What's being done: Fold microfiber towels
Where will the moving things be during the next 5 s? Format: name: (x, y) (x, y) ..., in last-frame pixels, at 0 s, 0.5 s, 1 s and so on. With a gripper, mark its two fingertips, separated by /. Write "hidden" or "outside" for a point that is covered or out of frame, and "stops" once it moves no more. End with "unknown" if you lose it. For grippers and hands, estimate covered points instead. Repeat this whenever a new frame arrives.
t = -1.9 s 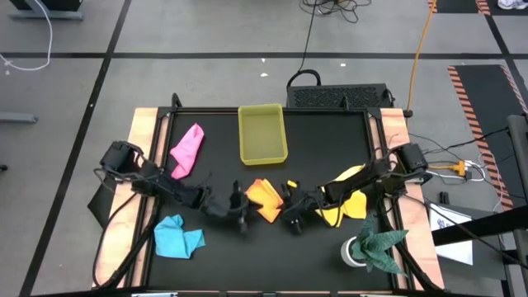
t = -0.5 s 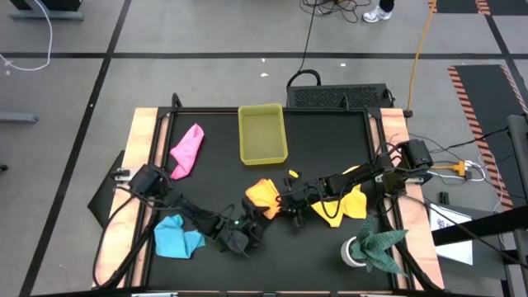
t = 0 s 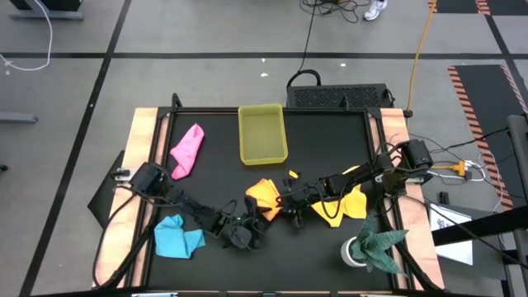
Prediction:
left gripper: (272, 210)/(258, 206) (272, 212)/(259, 209) (272, 214)/(260, 211) (272, 215)/(259, 211) (272, 215)/(260, 211) (270, 212)/(260, 208) (267, 209)/(258, 206) (264, 206)/(256, 204) (266, 210)/(260, 201) (269, 213)/(264, 199) (261, 212)/(257, 199)
right gripper: (276, 199)/(278, 206) (277, 200)/(282, 212) (277, 207)/(279, 218) (273, 211)/(269, 220) (274, 212)/(272, 222) (276, 213)/(278, 223) (280, 211)/(283, 221) (284, 210)/(287, 219) (283, 208)/(287, 216) (283, 205)/(288, 213) (285, 196)/(289, 206)

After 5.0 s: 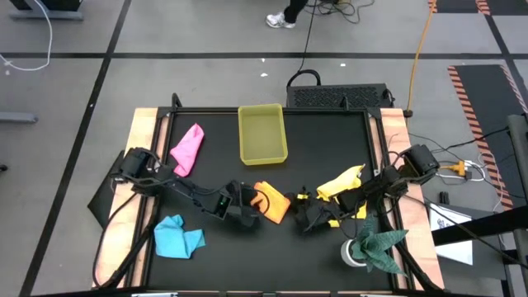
left gripper: (261, 212)/(257, 199) (259, 207)/(257, 198) (262, 207)/(262, 196) (266, 208)/(266, 195) (266, 205)/(264, 191) (262, 205)/(260, 192) (266, 206)/(267, 193) (265, 201)/(264, 189) stops

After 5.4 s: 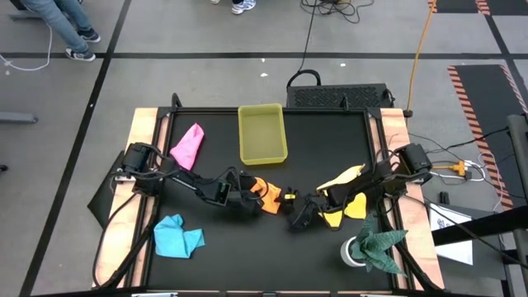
orange microfiber towel: (265, 195) (265, 195) (265, 196) (266, 196) (270, 205) (268, 167) (266, 130) (264, 137) (266, 140) stops
left gripper: (262, 202)/(261, 191) (263, 202)/(262, 191) (263, 202)/(262, 191) (262, 202)/(262, 192) (248, 208)/(249, 196) (243, 209)/(244, 198) (238, 210)/(239, 199) (240, 210)/(241, 199) (242, 210)/(243, 198) (241, 193)/(241, 182) (240, 177)/(239, 167)
right gripper: (274, 200)/(279, 210) (274, 199)/(279, 208) (275, 199)/(280, 206) (276, 197)/(278, 201) (280, 202)/(283, 205) (273, 168)/(275, 172) (266, 134)/(266, 139) (268, 143)/(269, 147) (271, 148)/(273, 152) (267, 140)/(270, 145) (263, 132)/(266, 138)

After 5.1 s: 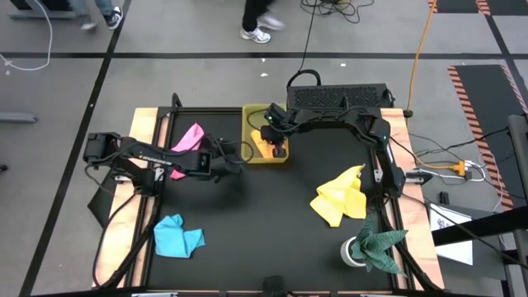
orange microfiber towel: (266, 142) (273, 134) (277, 134) (280, 130) stops
left gripper: (240, 173)/(238, 163) (243, 174)/(241, 164) (243, 175)/(242, 165) (245, 176)/(243, 166) (245, 182)/(245, 170) (240, 194)/(244, 181) (231, 212)/(239, 200) (221, 230)/(233, 219) (205, 241)/(219, 230) (192, 245)/(203, 235) (199, 242)/(202, 237)
right gripper: (262, 130)/(266, 137) (264, 118)/(271, 128) (270, 120)/(276, 128) (271, 121)/(277, 128) (270, 124)/(276, 131) (273, 136)/(277, 143) (280, 164)/(283, 170) (287, 192)/(288, 196) (290, 205)/(291, 208) stops

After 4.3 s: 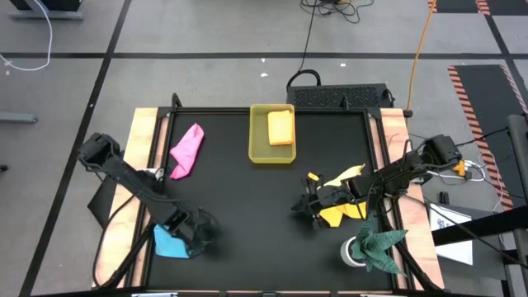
blue microfiber towel: (177, 238) (177, 239) (206, 241) (253, 230) (262, 232) (260, 232) (260, 232) (261, 231) (265, 229) (269, 226) (265, 229)
left gripper: (192, 246)/(206, 233) (192, 243)/(198, 237) (218, 239)/(221, 235) (238, 232)/(239, 229) (231, 247)/(232, 243) (223, 252)/(225, 233) (227, 244)/(229, 233) (233, 236)/(233, 233) (240, 231)/(241, 229) (248, 227)/(248, 224) (243, 232)/(243, 229)

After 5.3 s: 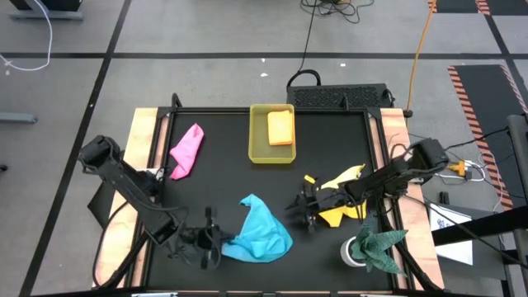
blue microfiber towel: (260, 232) (258, 233) (258, 233) (260, 229) (255, 231) (263, 240) (256, 234) (255, 227) (256, 221) (257, 216) (257, 216)
left gripper: (234, 239)/(234, 236) (230, 249)/(230, 246) (231, 248)/(231, 245) (227, 246)/(227, 242) (205, 229)/(205, 225) (212, 237)/(212, 234) (216, 205)/(215, 202) (219, 209)/(219, 198) (222, 225)/(224, 203) (224, 237)/(228, 207) (224, 238)/(228, 207)
right gripper: (285, 208)/(289, 223) (280, 230)/(288, 243) (279, 231)/(285, 241) (275, 219)/(278, 223) (304, 217)/(306, 220) (310, 228)/(312, 231) (300, 206)/(300, 209) (296, 203)/(297, 208) (294, 205)/(296, 214) (292, 210)/(295, 221) (290, 217)/(293, 224)

